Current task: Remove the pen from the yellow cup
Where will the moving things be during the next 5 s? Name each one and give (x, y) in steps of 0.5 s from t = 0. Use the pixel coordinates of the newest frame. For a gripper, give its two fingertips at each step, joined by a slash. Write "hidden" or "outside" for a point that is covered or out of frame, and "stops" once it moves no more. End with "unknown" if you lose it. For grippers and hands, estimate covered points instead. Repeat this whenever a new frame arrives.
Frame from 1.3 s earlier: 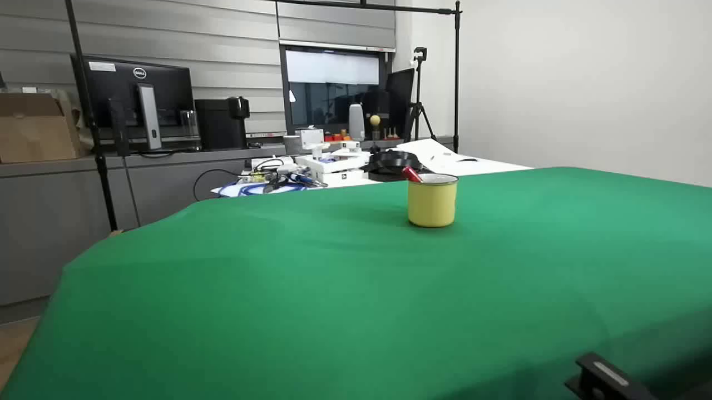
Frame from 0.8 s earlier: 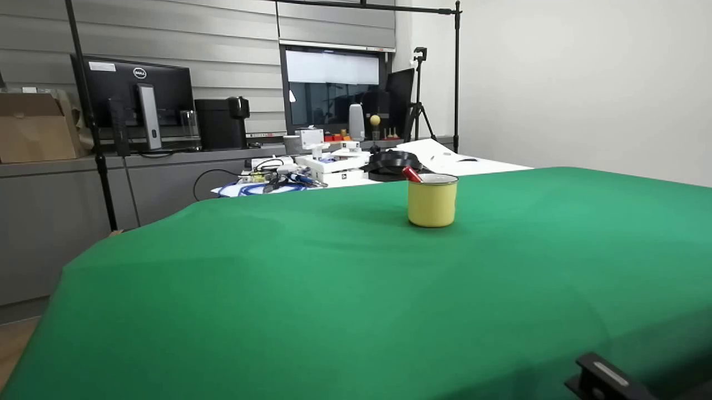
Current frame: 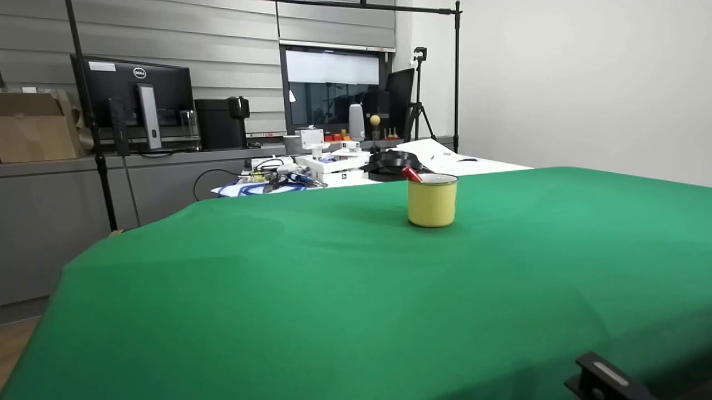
gripper: outside (484, 38)/(476, 35) (446, 64)/(445, 68) (445, 63)/(446, 67) (422, 90)/(432, 101) (397, 130)/(409, 143) (397, 140)/(410, 152) (402, 143)/(416, 154) (402, 151)/(417, 162) (404, 154)/(420, 165) (406, 159)/(422, 170)

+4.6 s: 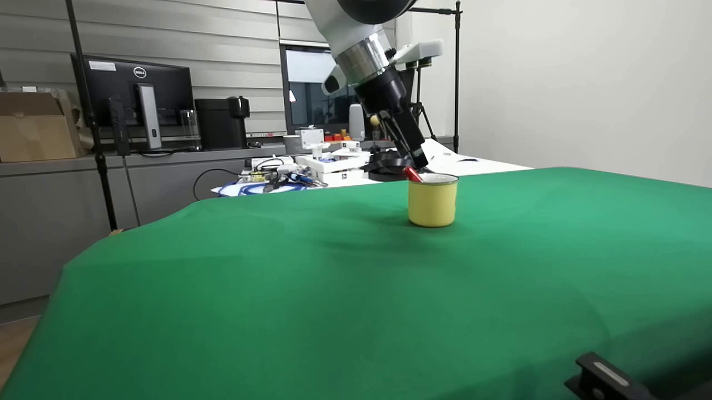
marker pen with red cap: (426, 191) (426, 191) (426, 191) (426, 192) (426, 192) (423, 170) (424, 128) (455, 117) (496, 145) (530, 179) (536, 199)
gripper: (405, 155)/(421, 166) (407, 160)/(422, 171) (413, 168)/(421, 173) (410, 172)/(422, 180) (412, 176)/(417, 180) (408, 160)/(412, 163) (406, 106)/(409, 107) (435, 100)/(440, 102) (478, 132)/(484, 135) (514, 171)/(520, 175) (511, 166)/(522, 173)

